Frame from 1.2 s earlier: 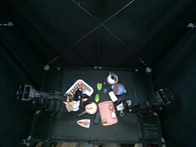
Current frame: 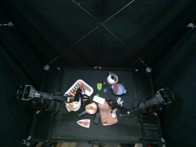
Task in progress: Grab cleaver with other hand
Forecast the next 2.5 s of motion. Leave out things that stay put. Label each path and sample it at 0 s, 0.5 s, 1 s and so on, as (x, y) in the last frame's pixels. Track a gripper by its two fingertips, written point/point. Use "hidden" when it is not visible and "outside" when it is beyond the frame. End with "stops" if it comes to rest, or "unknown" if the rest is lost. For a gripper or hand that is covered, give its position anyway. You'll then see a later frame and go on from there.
white toy cleaver with black handle: (101, 100) (100, 102) (99, 104) stops
robot's left gripper: (92, 98)/(92, 103) (92, 98)/(93, 103) (93, 99)/(94, 104) (94, 101)/(93, 106) stops
robot's right gripper: (106, 103)/(108, 100) (105, 104)/(106, 101) (105, 106)/(106, 103) (105, 106)/(106, 103) (105, 106)/(106, 103) (104, 110)/(106, 105)

